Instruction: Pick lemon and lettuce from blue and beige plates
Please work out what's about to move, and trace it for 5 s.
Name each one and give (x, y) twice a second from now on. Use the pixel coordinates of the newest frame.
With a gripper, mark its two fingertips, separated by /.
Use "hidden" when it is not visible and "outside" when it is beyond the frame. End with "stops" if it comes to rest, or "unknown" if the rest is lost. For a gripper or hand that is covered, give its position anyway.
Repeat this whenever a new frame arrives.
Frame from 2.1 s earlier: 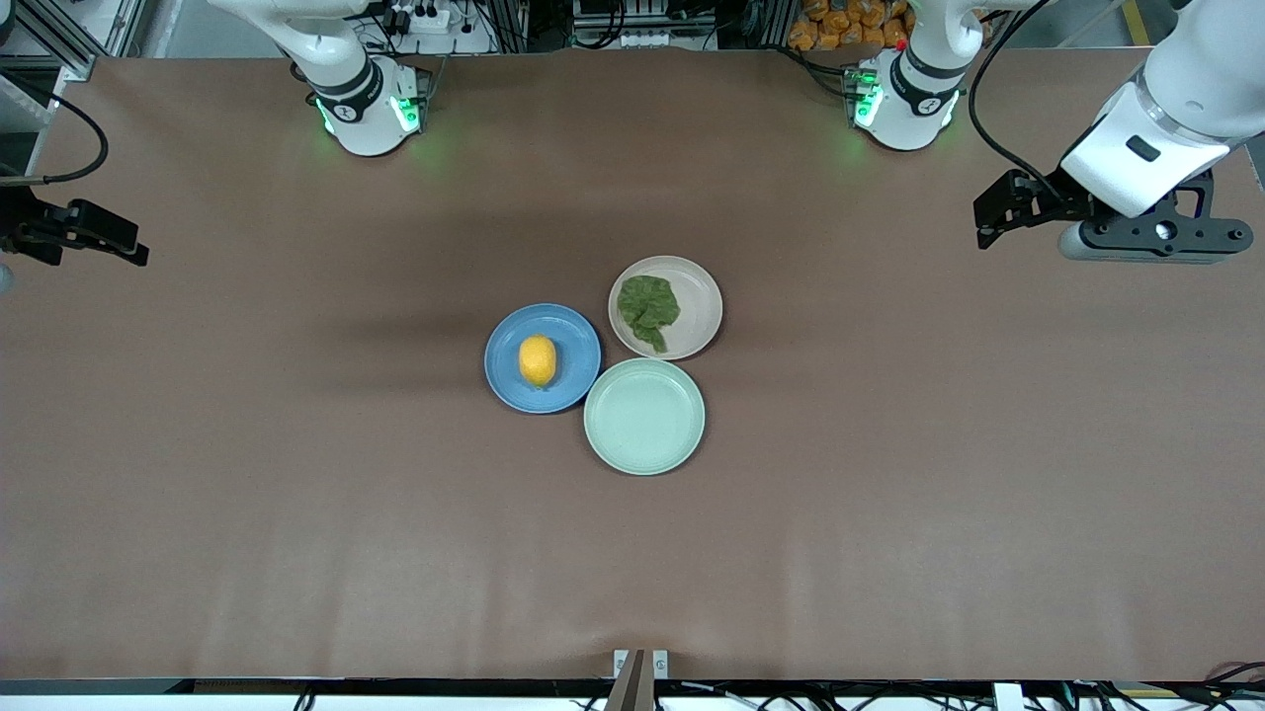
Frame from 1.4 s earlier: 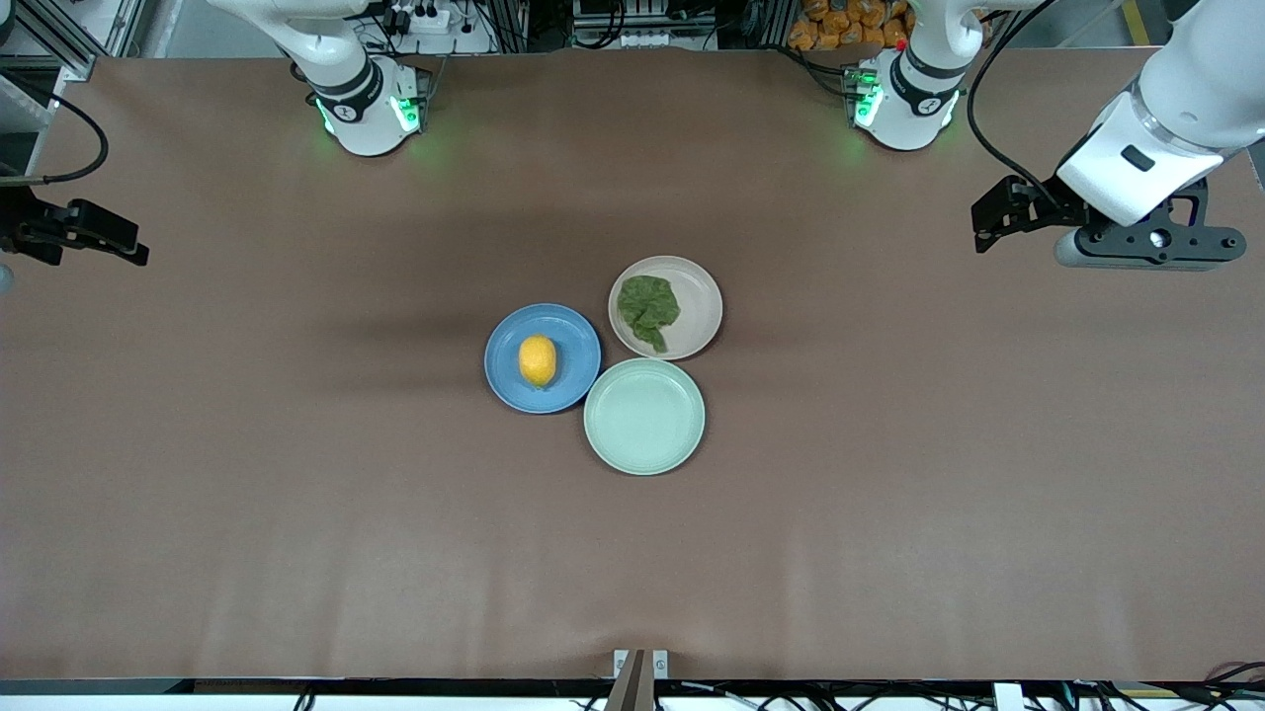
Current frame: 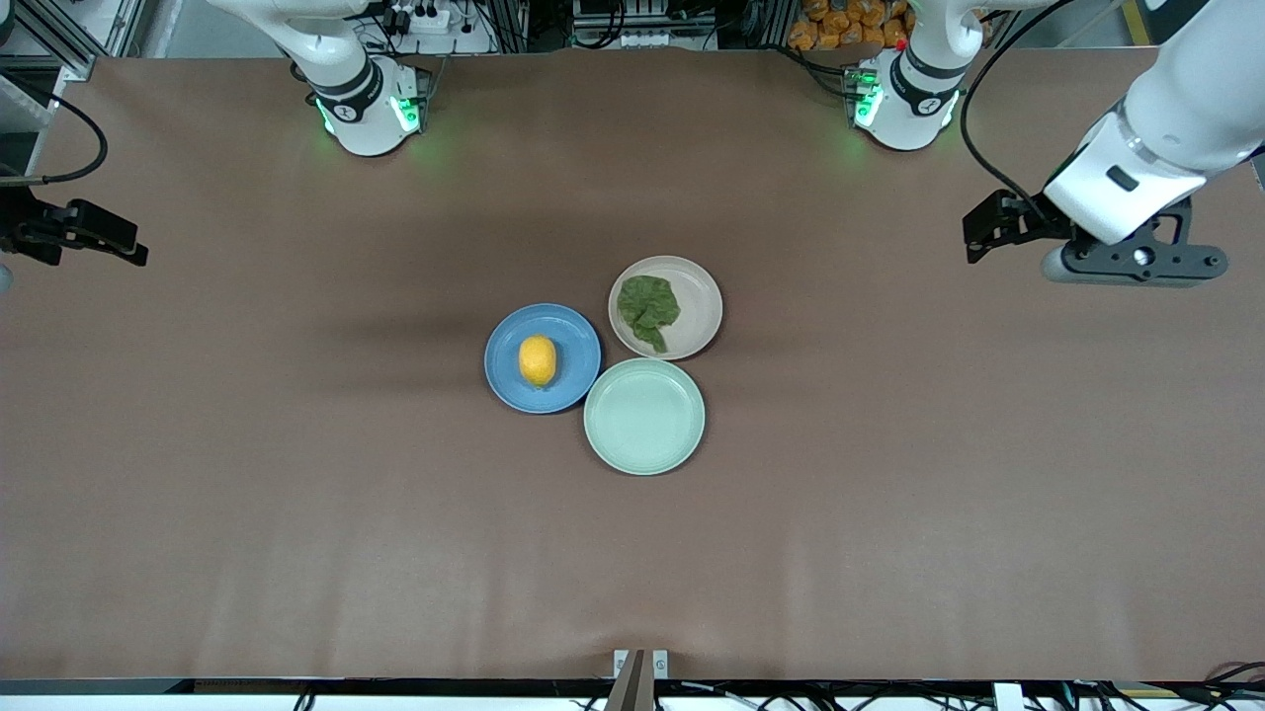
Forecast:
robot's left gripper: (971, 258)/(1053, 262) (936, 260)/(1013, 268) (860, 272)/(933, 283) (771, 296)/(837, 303) (710, 305)/(772, 308) (663, 302)/(719, 304) (645, 300)/(697, 304) (638, 302)/(688, 306) (637, 302)/(685, 307) (630, 303)/(677, 309) (639, 312)/(665, 315)
robot's right gripper: (63, 258)/(143, 258) (60, 262)/(140, 262) (59, 263)/(139, 263) (56, 263)/(136, 264) (43, 278)/(125, 279) (32, 282)/(116, 283) (103, 300)/(183, 295) (239, 323)/(311, 318) (319, 344)/(386, 340) (398, 362)/(459, 361) (439, 369)/(496, 370)

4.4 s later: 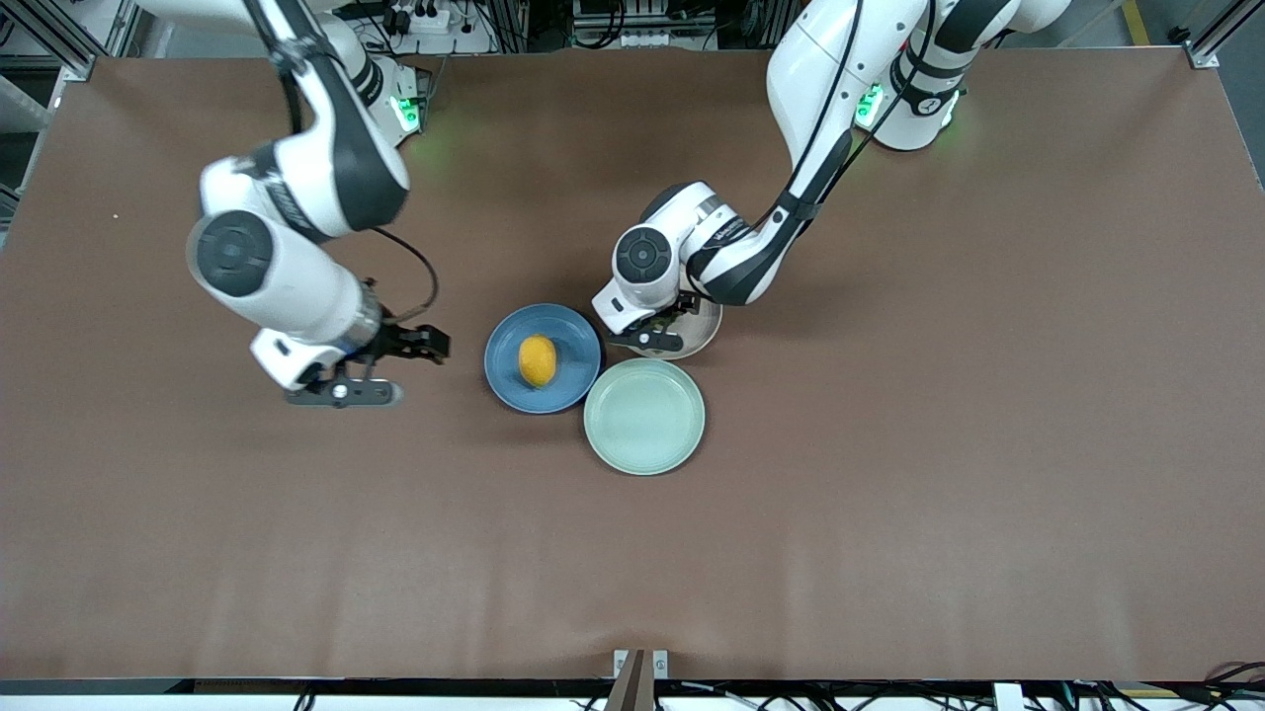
yellow lemon: (538, 359) (538, 359) (538, 359) (538, 359) (538, 359) (538, 359) (534, 361) (508, 375) (430, 387) (344, 385) (269, 381)
green lettuce leaf: hidden hidden hidden hidden hidden hidden hidden hidden (804, 394) (876, 414) (933, 424)
robot's left gripper: (631, 303)/(679, 308) (634, 310)/(670, 315) (649, 315)/(653, 315) (650, 316)/(652, 316) (655, 317)/(657, 317) (667, 324)/(669, 324) (687, 336)/(689, 336) (740, 365)/(742, 365) (806, 394)/(809, 394) (885, 419)/(888, 419) (943, 429)/(946, 429)
robot's right gripper: (375, 358)/(437, 357) (426, 369)/(485, 369) (469, 363)/(524, 364) (493, 365)/(545, 366) (511, 361)/(562, 363) (519, 364)/(567, 365) (524, 368)/(556, 368) (489, 373)/(524, 372) (413, 387)/(450, 384) (333, 387)/(371, 384) (262, 382)/(301, 378)

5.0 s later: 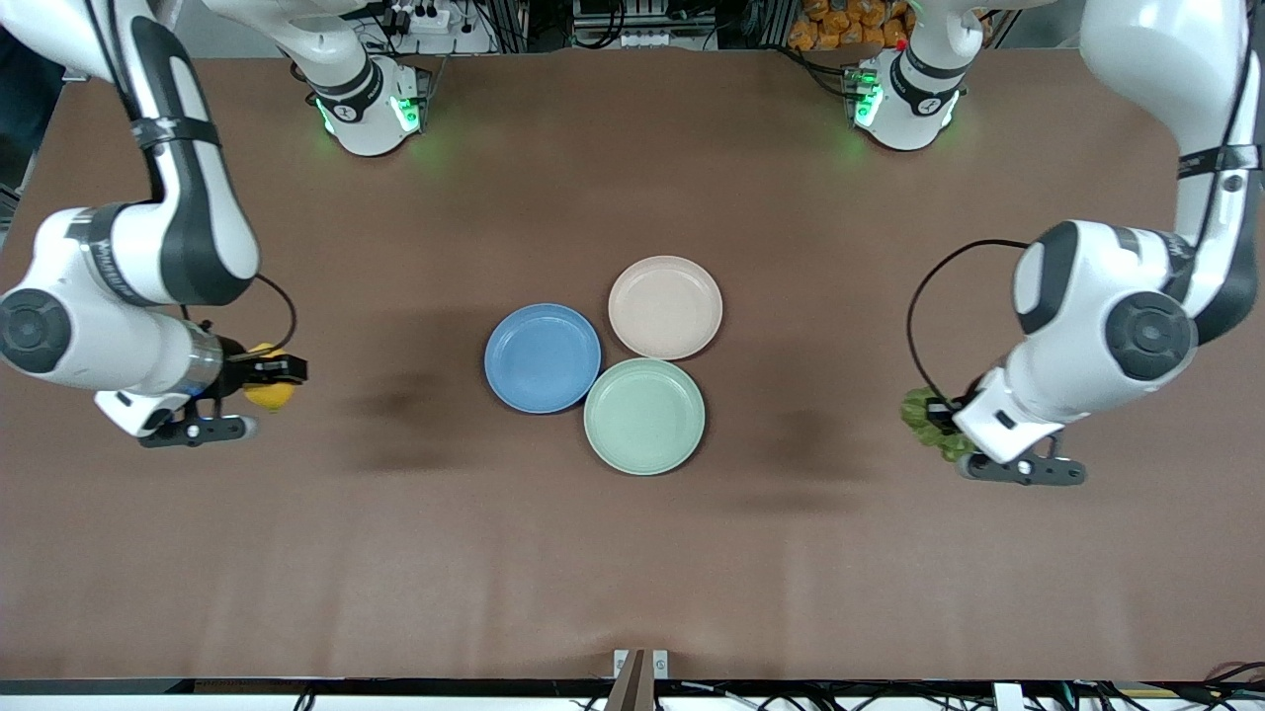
yellow lemon: (267, 381) (264, 383) (272, 381) (286, 379) (300, 376) (308, 377) stops
green lettuce leaf: (935, 425) (956, 428) (960, 428) (957, 427) (949, 425) (941, 428) (933, 430) stops
robot's left gripper: (945, 429)/(948, 429) (973, 434)/(976, 435) (964, 432)/(967, 432) (959, 432)/(961, 433) (947, 432)/(950, 433) (930, 430)/(953, 439) (892, 429)/(946, 445) (886, 429)/(943, 441) (908, 420)/(967, 431) (918, 377)/(976, 383) (929, 343)/(989, 347)
robot's right gripper: (260, 382)/(299, 378) (253, 386)/(290, 381) (259, 387)/(295, 382) (277, 382)/(312, 377) (289, 382)/(322, 377) (296, 382)/(329, 378) (305, 387)/(337, 382) (293, 387)/(340, 381) (286, 392)/(336, 385) (253, 386)/(308, 378) (195, 364)/(256, 356)

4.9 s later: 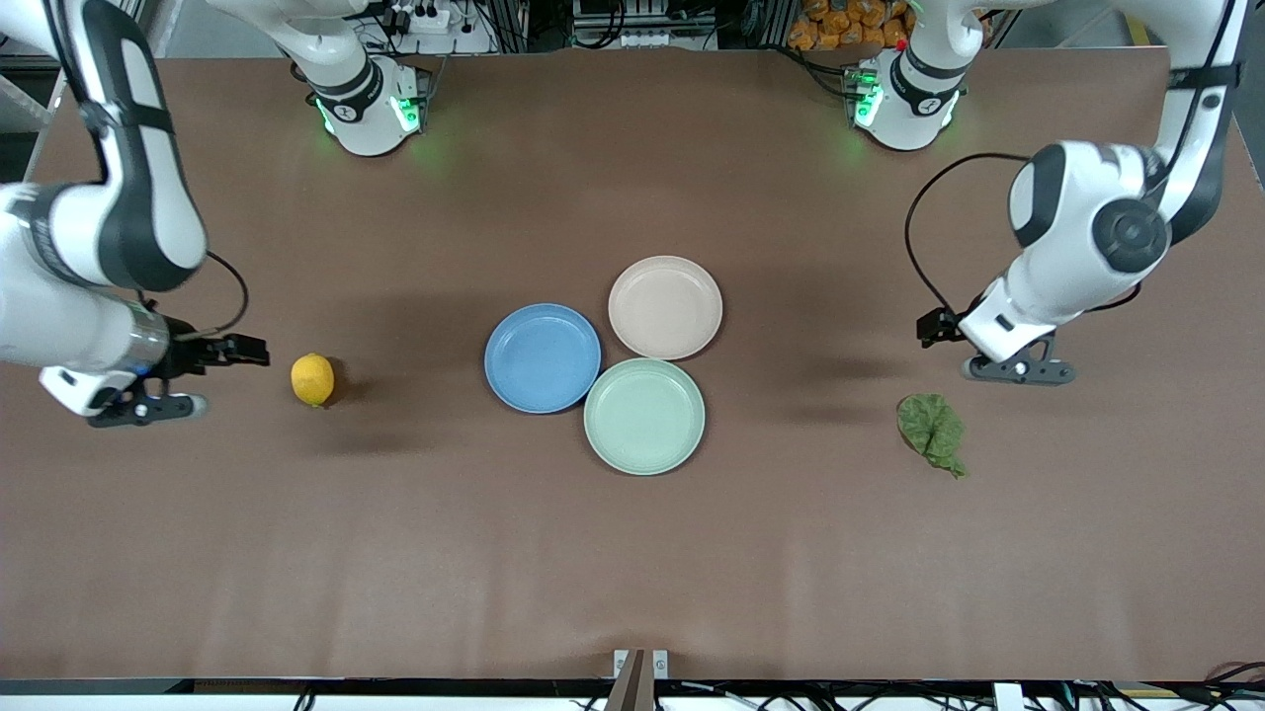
robot's left gripper: (925, 344)/(984, 348) (956, 346)/(1022, 350) (963, 342)/(1035, 349) (983, 311)/(1059, 318) (1018, 275)/(1101, 281) (1037, 234)/(1125, 241) (1042, 225)/(1130, 227) (1052, 224)/(1142, 226) (1050, 227)/(1139, 229) stops
robot's right gripper: (206, 368)/(265, 360) (152, 338)/(218, 334) (97, 299)/(170, 297) (63, 272)/(139, 275) (79, 272)/(156, 273) (72, 260)/(150, 262) (75, 250)/(152, 251) (50, 250)/(130, 253) (30, 249)/(113, 253) stops

